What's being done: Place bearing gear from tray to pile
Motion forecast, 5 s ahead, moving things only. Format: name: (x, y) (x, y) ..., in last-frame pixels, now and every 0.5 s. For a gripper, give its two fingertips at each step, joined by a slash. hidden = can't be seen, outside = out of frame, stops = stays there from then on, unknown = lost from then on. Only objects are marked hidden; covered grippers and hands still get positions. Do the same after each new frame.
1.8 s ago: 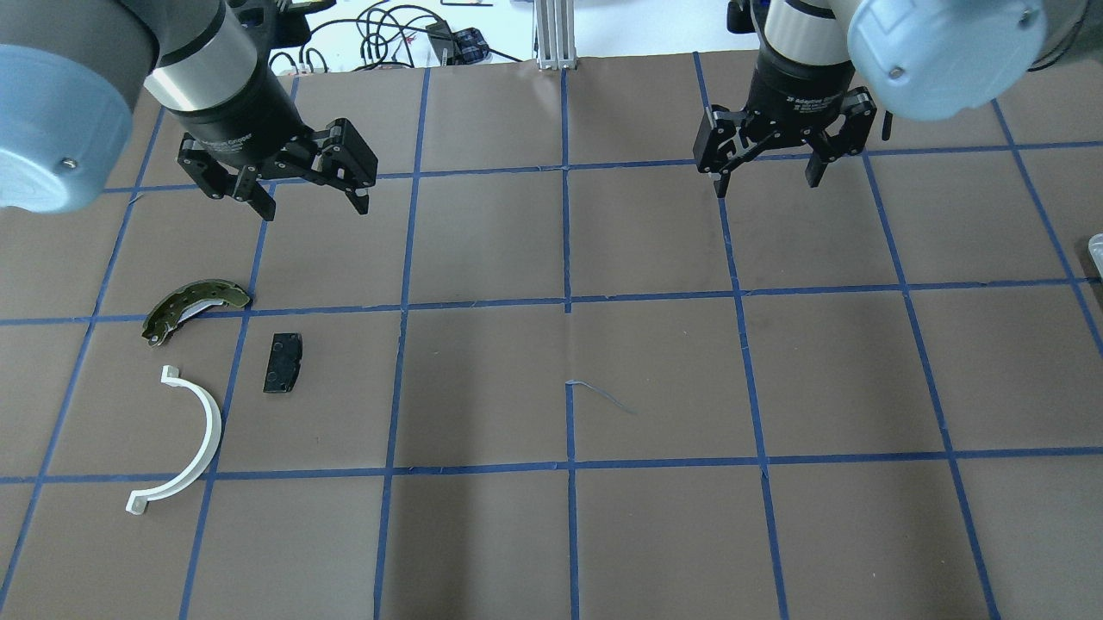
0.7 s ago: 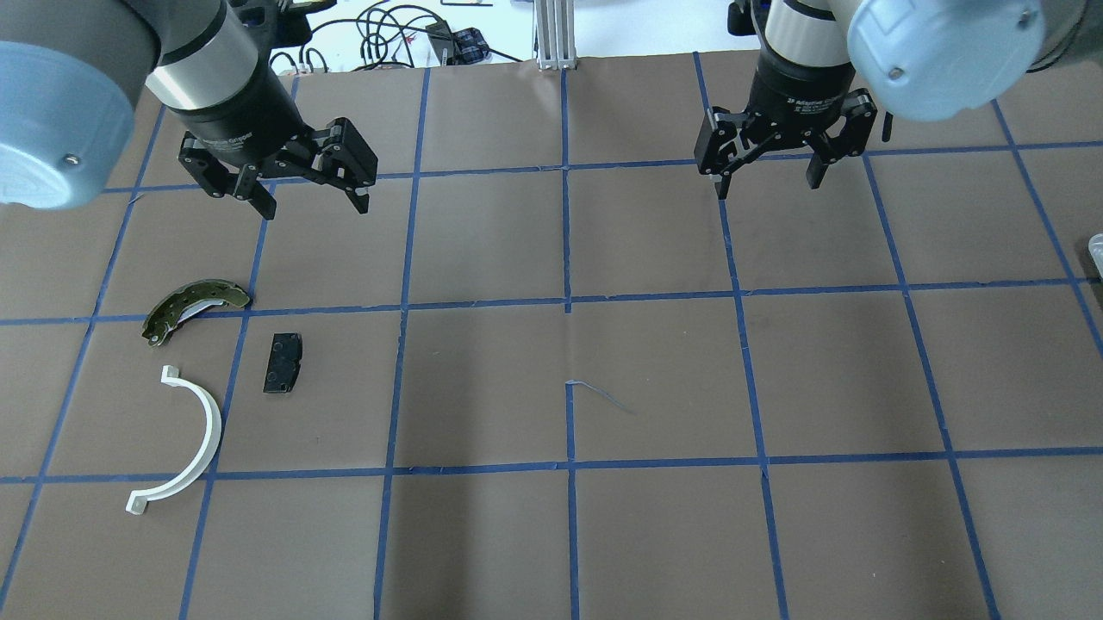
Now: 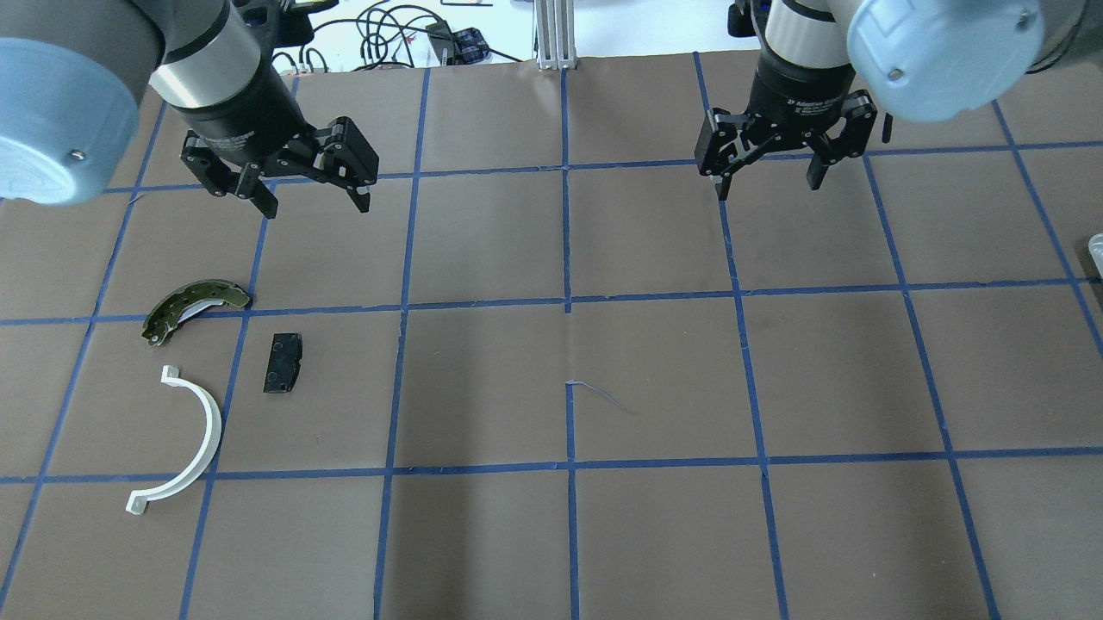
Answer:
robot's right gripper: (724, 193)/(809, 184) (725, 194)/(810, 184) (726, 194)/(810, 185) (727, 194)/(811, 185) (727, 194)/(812, 185) (727, 194)/(812, 185) (731, 192)/(815, 183) (793, 189)/(875, 178) (913, 197)/(992, 186) (1054, 233)/outside outside

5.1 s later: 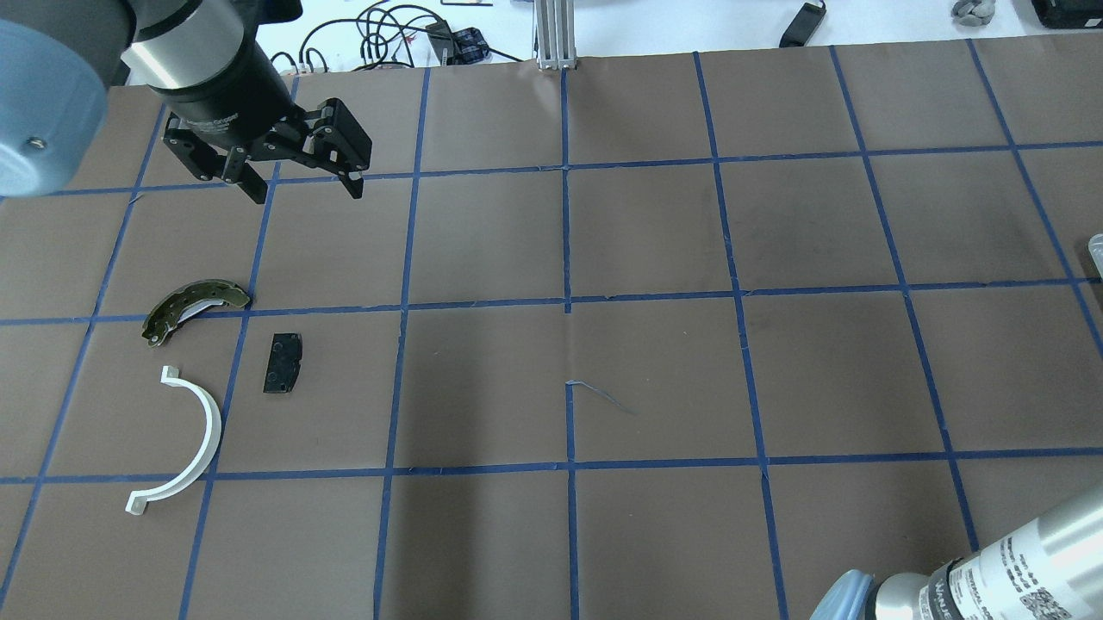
small black bearing gear: hidden hidden hidden hidden hidden hidden hidden hidden hidden (1000, 198) (836, 219)
robot's right gripper: outside outside outside outside outside outside outside outside outside (1014, 199)/(1029, 194) (836, 212)/(853, 209)

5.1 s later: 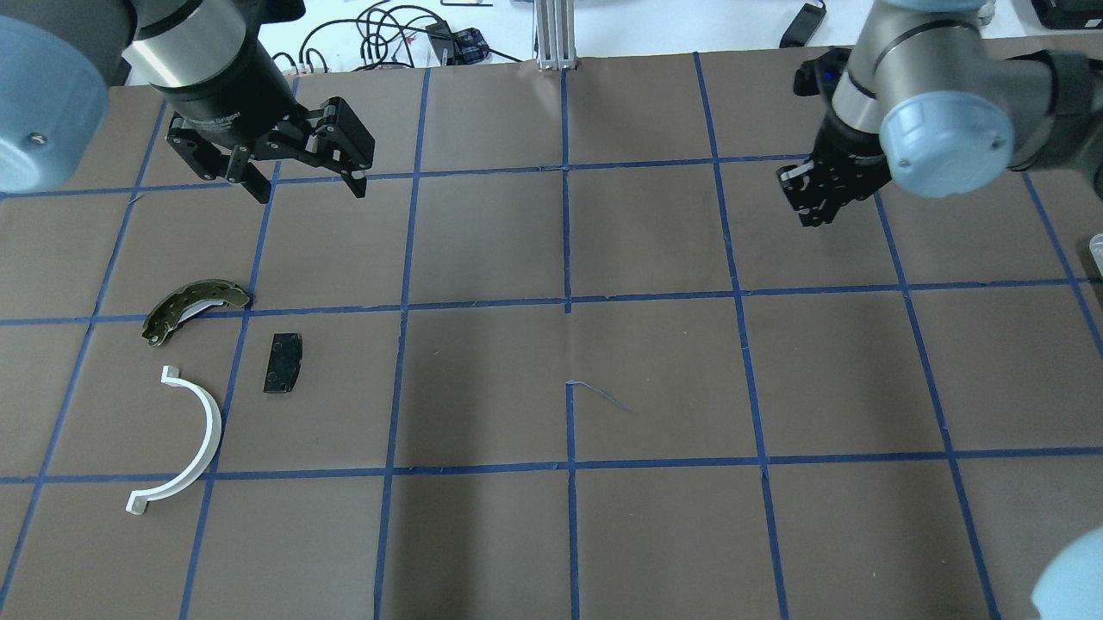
small black bearing gear: (812, 222) (640, 277) (547, 329) (529, 351) stops
robot's left gripper: (272, 196)/(360, 190) (273, 195)/(360, 189) (272, 196)/(359, 190) (270, 197)/(358, 190) (273, 200)/(360, 194) (329, 210)/(411, 202) (442, 262)/(517, 253) (476, 333)/(542, 326) (494, 356)/(557, 351) (504, 357)/(564, 352) (509, 354)/(562, 350)
robot's right gripper: (808, 219)/(826, 216) (630, 275)/(647, 274) (540, 327)/(556, 327) (524, 333)/(559, 334) (585, 276)/(649, 267) (767, 238)/(833, 216) (917, 242)/(983, 228) (1009, 265)/(1065, 245) (1101, 305)/outside outside outside

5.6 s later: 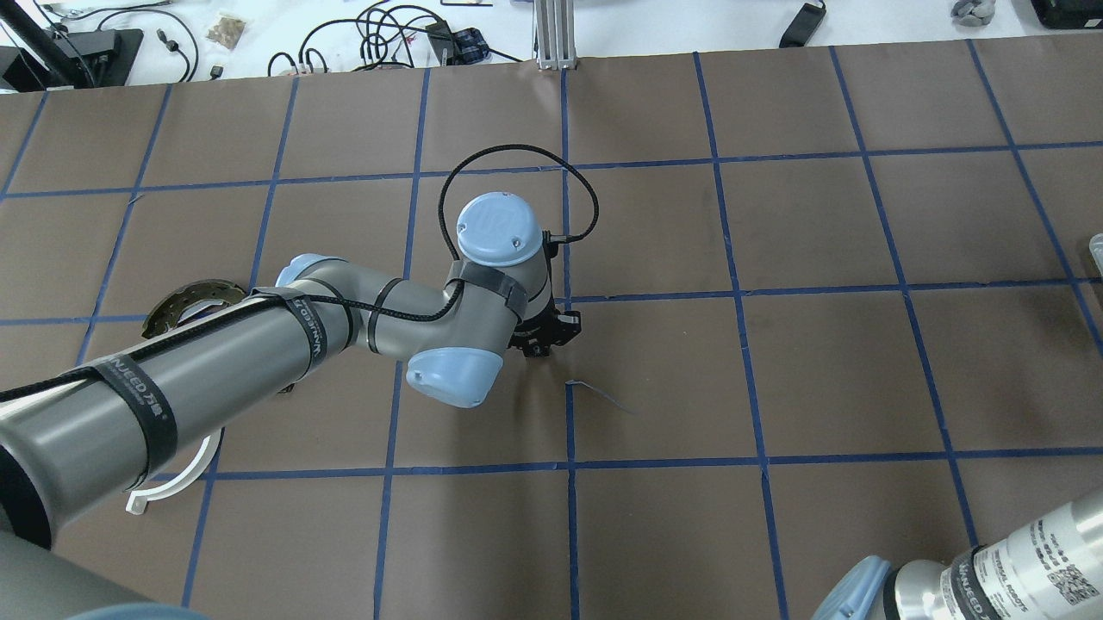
small black bearing gear: (534, 351) (504, 332) (400, 319) (307, 316) (254, 321) stops
robot's left gripper: (529, 349)/(544, 348) (510, 330)/(525, 329) (400, 313)/(415, 314) (276, 312)/(289, 316) (246, 315)/(259, 321) (247, 317)/(264, 324) (228, 303)/(274, 322) (240, 304)/(295, 318) (280, 294)/(345, 303) (306, 249)/(386, 258) (275, 224)/(365, 221)

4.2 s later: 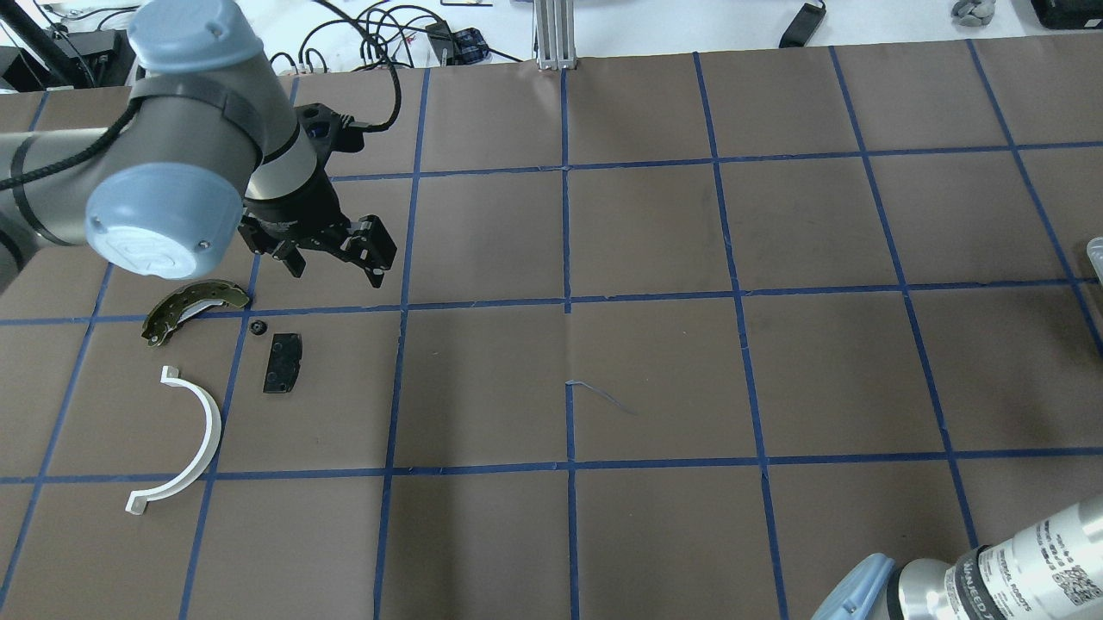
small black bearing gear: hidden hidden hidden hidden hidden hidden hidden hidden (1051, 348) (963, 331) (795, 306)
robot's left gripper: (303, 273)/(374, 281) (292, 236)/(380, 238) (258, 210)/(351, 205) (251, 185)/(345, 178) stops
robot's right gripper: outside outside outside outside outside outside outside outside outside (974, 336)/(979, 324) (790, 302)/(802, 292)

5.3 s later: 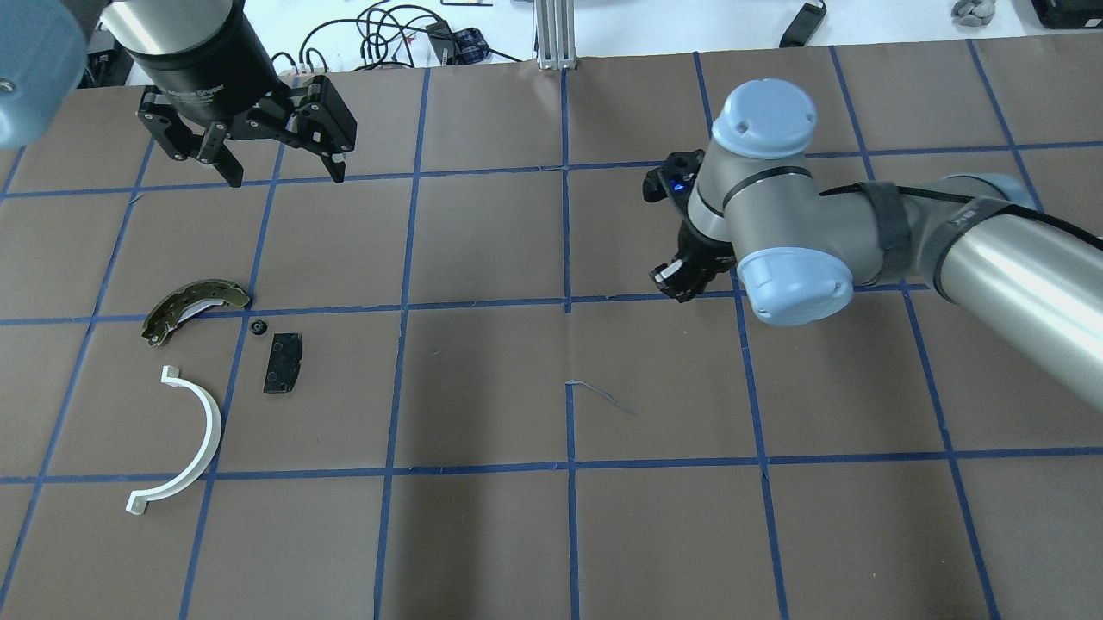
small black bearing gear: (684, 296) (569, 339) (525, 367) stops
robot's left gripper: (245, 180)/(338, 175) (239, 180)/(333, 175) (237, 179)/(330, 174) (238, 181)/(330, 177) (289, 211)/(377, 207) (391, 271)/(465, 271) (454, 331)/(517, 326) (490, 356)/(551, 354) (488, 372)/(548, 371) (490, 371)/(547, 369) (504, 368)/(535, 367)
robot's right gripper: (686, 296)/(700, 289) (562, 338)/(578, 334) (512, 371)/(528, 369) (511, 331)/(564, 327) (582, 259)/(644, 249) (685, 226)/(755, 214) (766, 190)/(849, 179) (783, 201)/(874, 191) (791, 197)/(888, 196) (790, 193)/(886, 194) (792, 167)/(889, 168)

